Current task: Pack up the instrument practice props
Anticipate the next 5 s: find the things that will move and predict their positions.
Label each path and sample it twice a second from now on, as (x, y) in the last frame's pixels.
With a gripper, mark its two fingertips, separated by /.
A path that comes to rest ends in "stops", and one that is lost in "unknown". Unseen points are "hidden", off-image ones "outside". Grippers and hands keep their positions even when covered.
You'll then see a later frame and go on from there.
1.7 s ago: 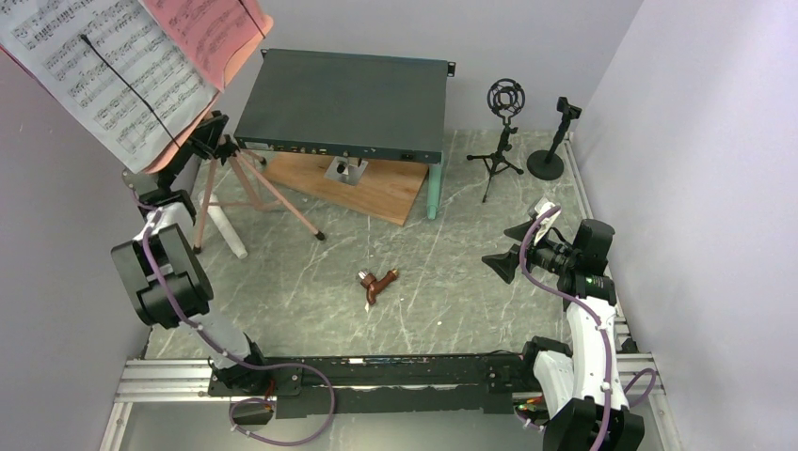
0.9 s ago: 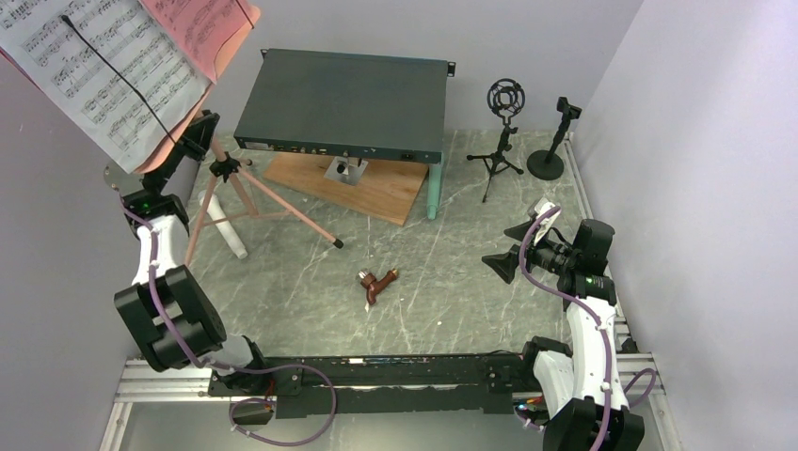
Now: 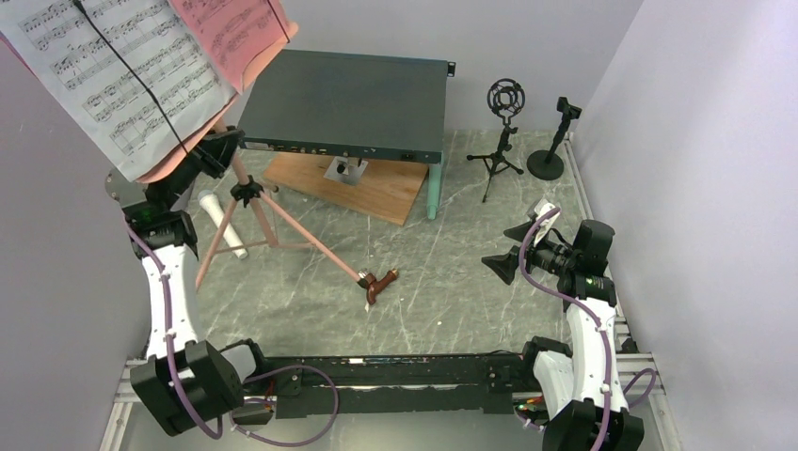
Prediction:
pink tripod music stand: (175, 112) (202, 118) (285, 129) (399, 127) (431, 116) (423, 112) (422, 111) (420, 112) (421, 110) stops
pink music sheet: (233, 32) (269, 36) (364, 54) (504, 74) (539, 71) (525, 65) (525, 66) (527, 66) (525, 64) stops
white music sheet: (121, 75) (146, 75) (228, 82) (370, 80) (409, 70) (391, 65) (384, 63) (376, 64) (374, 62) (379, 59) (383, 57)
robot's left gripper: (235, 127)/(241, 130) (266, 143)/(271, 146) (328, 157)/(331, 161) (403, 168)/(405, 174) (408, 154)/(410, 160) (406, 149)/(408, 155) (404, 147)/(406, 153) (405, 146)/(406, 153) (406, 139)/(407, 146) (414, 139)/(415, 144) (414, 139)/(415, 144)
robot's right gripper: (483, 258)/(504, 232) (482, 258)/(503, 232) (483, 258)/(503, 232) (483, 258)/(503, 232) (483, 258)/(503, 232) (483, 258)/(503, 232) (483, 258)/(503, 231) (482, 259)/(502, 232) (496, 225)/(508, 187) (514, 207)/(527, 173) (538, 152)/(550, 123)

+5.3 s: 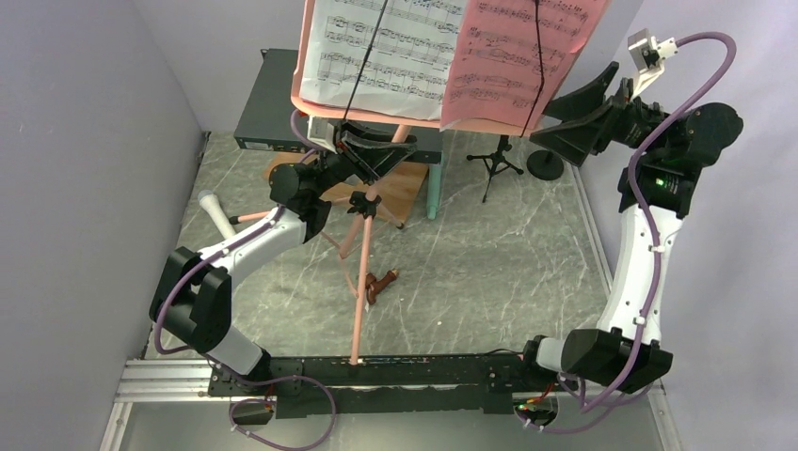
pink music sheet: (521, 61) (520, 62) (519, 62) (520, 65) (511, 63) (509, 56) (506, 54) (502, 62) (497, 73) stops
white music sheet: (383, 57) (380, 59) (377, 59) (377, 60) (360, 55) (363, 54) (367, 57) (360, 65) (343, 75) stops
robot's left gripper: (414, 139)/(415, 144) (411, 141)/(412, 146) (410, 141)/(411, 146) (411, 143)/(411, 148) (414, 144)/(414, 149) (424, 139)/(425, 144) (432, 137)/(434, 141) (429, 151)/(431, 156) (417, 176)/(421, 188) (392, 188)/(405, 210) (354, 219)/(374, 236)
robot's right gripper: (532, 133)/(540, 106) (542, 125)/(553, 102) (539, 113)/(547, 95) (526, 102)/(528, 91) (533, 100)/(533, 97) (536, 81)/(536, 78) (537, 72)/(537, 69) (529, 94)/(529, 91) (520, 122)/(520, 118) (524, 135)/(528, 112) (550, 140)/(562, 111)

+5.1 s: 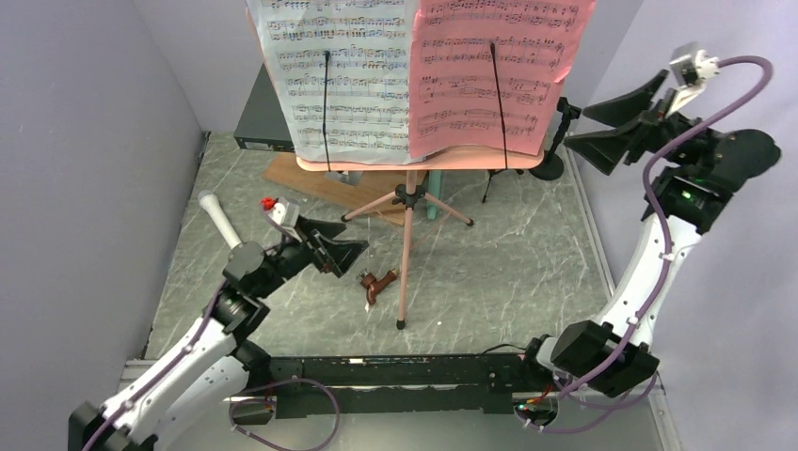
pink music sheet: (494, 76) (494, 76) (494, 76) (494, 76) (494, 76) (494, 76) (500, 75) (503, 73) (493, 72) (493, 71) (505, 62)
robot's left gripper: (344, 225)/(366, 241) (294, 238)/(328, 252) (287, 245)/(323, 260) stops
robot's right gripper: (565, 137)/(582, 109) (549, 165)/(569, 134) (539, 157)/(551, 137) (534, 147)/(543, 131) (534, 137)/(537, 131) (529, 118)/(530, 118) (559, 100)/(559, 100) (566, 94)/(567, 94) (554, 89)/(555, 85) (550, 73)/(550, 72) (554, 68)/(554, 67)

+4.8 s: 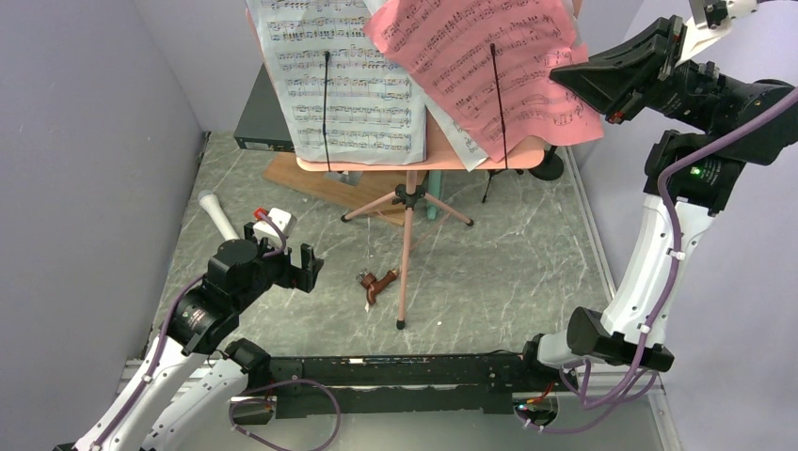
pink music sheet: (494, 67) (531, 49) (562, 41) (578, 60) (562, 132) (546, 205) (545, 219) (546, 230) stops
robot's right gripper: (553, 69)/(553, 68) (580, 28)/(580, 28) outside outside (653, 117)/(654, 117) (568, 220)/(568, 220) (560, 230)/(563, 232) (555, 224)/(581, 228) (542, 228)/(570, 222) (563, 174)/(598, 154) (566, 143)/(599, 110)

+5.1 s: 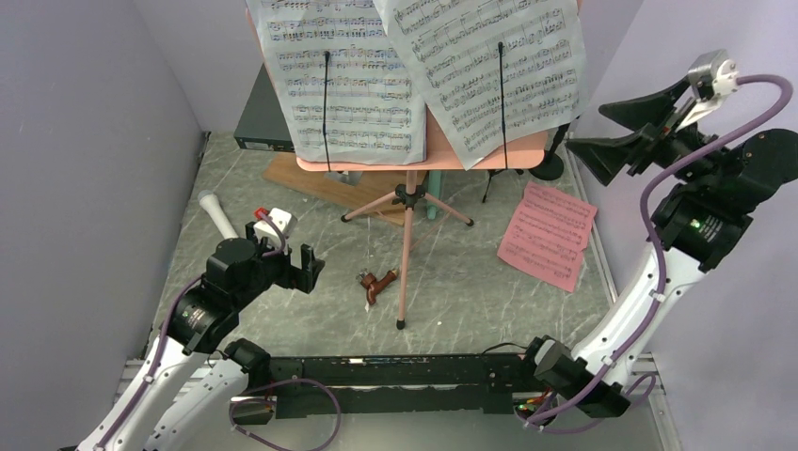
white music sheet: (486, 72) (486, 72) (486, 72) (484, 74) (488, 77) (489, 78) (487, 77) (496, 78) (543, 86) (597, 113) (571, 176)
robot's right gripper: (569, 138)/(600, 106) (561, 100)/(580, 65) (541, 107)/(553, 67) (544, 110)/(552, 86) (552, 116)/(562, 94) (555, 118)/(558, 110) (543, 114)/(546, 104) (544, 105)/(544, 105) (585, 112)/(586, 112) (616, 139)/(616, 139) (594, 189)/(594, 189)

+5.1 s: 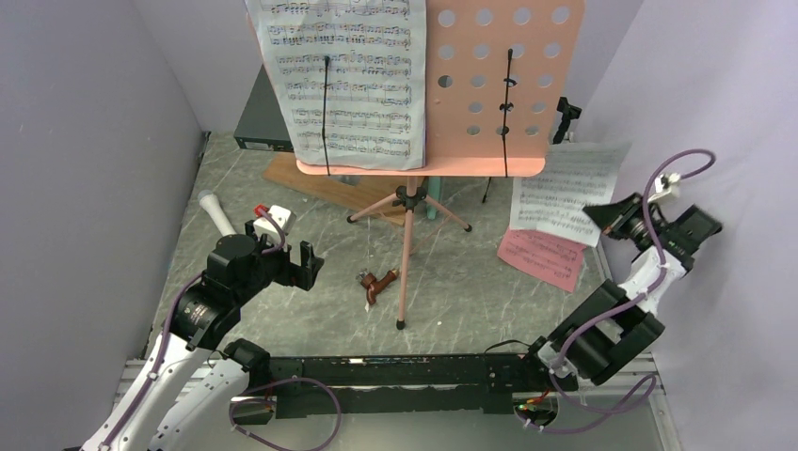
white music sheet: (565, 191) (548, 225) (547, 231) stops
robot's left gripper: (287, 245)/(322, 259) (287, 245)/(322, 259) (287, 245)/(321, 259) (287, 245)/(321, 259) (290, 246)/(324, 251) (271, 211)/(302, 218) (292, 166)/(321, 165) (293, 159)/(320, 159) (295, 151)/(324, 153) (288, 147)/(319, 151) (296, 145)/(321, 150)
robot's right gripper: (585, 207)/(585, 207) (567, 249)/(569, 252) (564, 246)/(574, 258) (563, 232)/(582, 244) (533, 224)/(551, 226) (527, 229)/(543, 228) stops

